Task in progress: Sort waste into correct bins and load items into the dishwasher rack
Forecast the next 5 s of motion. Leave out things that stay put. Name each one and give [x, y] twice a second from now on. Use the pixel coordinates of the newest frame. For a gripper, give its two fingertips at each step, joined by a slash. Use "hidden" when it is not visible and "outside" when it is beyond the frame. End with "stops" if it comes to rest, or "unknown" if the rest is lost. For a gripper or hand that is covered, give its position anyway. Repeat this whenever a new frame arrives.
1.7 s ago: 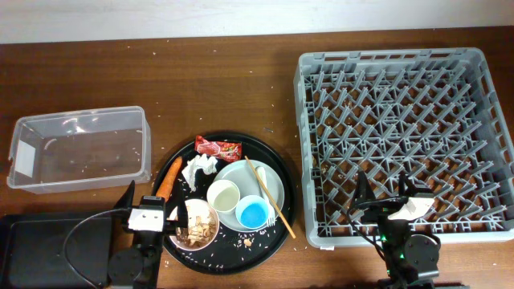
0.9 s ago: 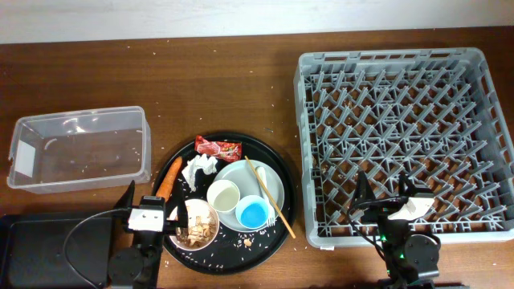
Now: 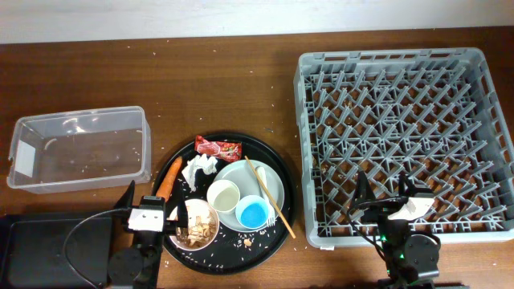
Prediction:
white cup: [223, 196] [223, 196] [223, 196] [223, 196] [223, 195] [219, 189] [223, 175] [250, 158] [256, 166] [392, 182] [425, 193]
robot's left gripper: [135, 181]/[180, 184] [135, 181]/[180, 184] [135, 181]/[180, 184] [135, 181]/[180, 184] [156, 180]/[200, 196] [190, 189]/[221, 192] [201, 172]/[201, 172] [241, 152]/[241, 152] [241, 155]/[241, 155] [226, 150]/[243, 158] [210, 157]/[235, 161]
robot's right gripper: [362, 172]/[400, 175] [362, 172]/[400, 175] [362, 172]/[400, 175] [344, 179]/[379, 173] [338, 187]/[373, 178] [350, 180]/[392, 189] [348, 173]/[388, 179] [263, 190]/[272, 159] [254, 183]/[259, 158] [412, 179]/[435, 190] [423, 170]/[455, 190]

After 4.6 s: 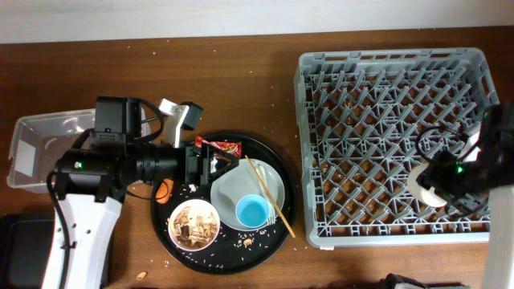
blue cup: [252, 212] [252, 212] [252, 211] [244, 157] [256, 166] [314, 164] [475, 181] [463, 189] stops
wooden chopstick: [270, 197] [270, 197] [276, 193] [278, 191] [278, 191] [278, 191] [278, 191] [278, 191] [278, 191] [280, 177] [312, 159]
robot's left gripper: [216, 156]/[238, 161] [208, 158]/[234, 162] [230, 205]/[247, 206] [227, 146]/[227, 146] [251, 158]/[251, 158] [246, 141]/[253, 157] [244, 142]/[254, 156] [229, 165]/[265, 173] [153, 181]/[201, 175] stops
robot's right gripper: [421, 180]/[444, 194] [416, 168]/[448, 190] [387, 162]/[422, 171] [352, 175]/[382, 168] [272, 183]/[281, 148] [333, 155]/[349, 145] [482, 172]/[500, 191] [418, 143]/[453, 159] [272, 202]/[287, 193] [276, 169]/[277, 169] [264, 172]/[280, 166]

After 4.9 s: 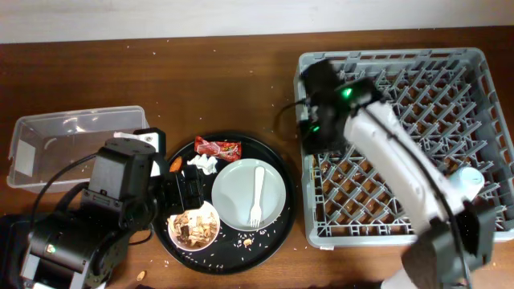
white plastic fork: [257, 197] [258, 198] [318, 143] [318, 150] [318, 155] stops
grey plate: [249, 195] [250, 198] [250, 198] [250, 198] [253, 198] [246, 201] [243, 203] [245, 203] [245, 203] [243, 204] [293, 131]
robot's left gripper: [152, 182]/[200, 175] [152, 182]/[200, 175] [153, 181]/[202, 175] [209, 188]/[240, 190] [132, 197]/[177, 185] stops
robot's right gripper: [308, 146]/[324, 144] [256, 205]/[258, 205] [316, 143]/[330, 142] [338, 155]/[370, 156] [271, 201]/[286, 197] [275, 193]/[290, 189] [277, 190]/[277, 190] [277, 190]/[278, 190] [275, 182]/[288, 179] [271, 190]/[278, 188] [304, 137]/[304, 137]

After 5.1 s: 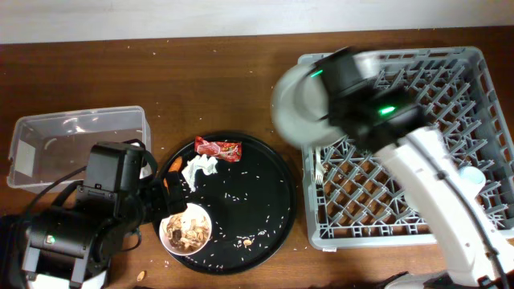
grey plate: [309, 106] [377, 94] [387, 87] [385, 83] stops
crumpled white napkin: [198, 169] [198, 169] [198, 169] [198, 170] [198, 171] [155, 144] [118, 156] [111, 158] stops
red snack wrapper: [218, 149] [218, 149] [218, 149] [218, 149] [218, 149] [218, 149] hidden hidden hidden hidden [91, 167]
pale pink bowl: [186, 229] [186, 229] [186, 229] [186, 229] [186, 229] [186, 229] [186, 229] [196, 237] [196, 239] [193, 239] [191, 239]
peanut shells and rice scraps: [186, 232] [186, 232] [186, 232] [186, 232] [186, 232] [186, 232] [186, 232] [197, 240] [197, 242] [194, 242] [192, 242]
robot's left gripper: [131, 200]/[180, 187] [131, 200]/[179, 186] [131, 200]/[179, 186] [131, 200]/[179, 186] [175, 166]/[207, 162] [174, 139]/[174, 139] [206, 146]/[232, 148] [232, 157]/[232, 157] [117, 132]/[117, 132] [178, 193]/[196, 191] [158, 202]/[176, 198]
robot's right gripper: [367, 98]/[367, 98] [433, 93]/[434, 93] [417, 80]/[418, 80] [290, 138]/[314, 129] [299, 160]/[346, 145] [297, 168]/[344, 155] [297, 169]/[345, 156] [297, 169]/[345, 156] [297, 169]/[345, 156] [296, 173]/[343, 160] [296, 175]/[342, 161]

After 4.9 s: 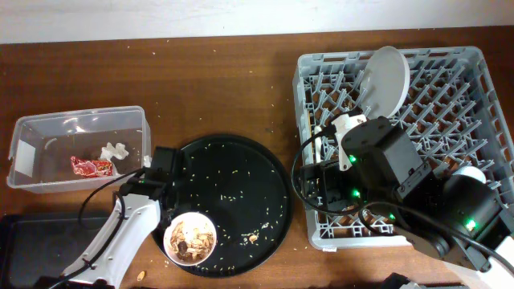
orange carrot: hidden [172, 199] [72, 225] [71, 245] [70, 266] hidden [85, 242] stops
pale pink bowl: [190, 238] [194, 240] [194, 240] [196, 237] [197, 235] [122, 243] [61, 230] [58, 185] [229, 124] [331, 124] [325, 142]
peanut shells and rice scraps: [191, 242] [195, 243] [195, 243] [197, 241] [198, 238] hidden [74, 258] [72, 258] stops
robot's left gripper: [159, 205]/[177, 200] [165, 201]/[173, 200] [81, 208]/[88, 200] [141, 189]/[167, 181] [221, 234]/[228, 235] [147, 210]/[147, 210] [72, 198]/[72, 198] [43, 220]/[43, 220] [256, 94]/[256, 94] [346, 115]/[350, 113] [187, 74]/[197, 58]
robot's right gripper: [296, 175]/[342, 161] [296, 175]/[343, 162] [296, 175]/[343, 162] [314, 151]/[363, 148] [362, 128]/[408, 143] [356, 126]/[401, 141] stops

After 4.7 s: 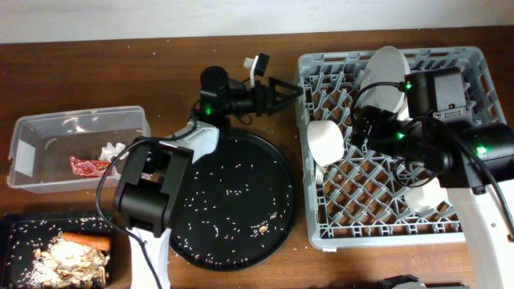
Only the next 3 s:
robot's left gripper: [301, 99]/[308, 91] [82, 178]/[129, 159] [49, 203]/[104, 179] [48, 203]/[103, 180] [119, 177]/[166, 174] [132, 184]/[176, 182] [132, 184]/[176, 182]
robot's right gripper: [355, 126]/[400, 141] [356, 126]/[401, 141] [370, 171]/[408, 179] [355, 174]/[387, 175] [355, 174]/[387, 175] [353, 174]/[384, 175] [348, 176]/[379, 175]

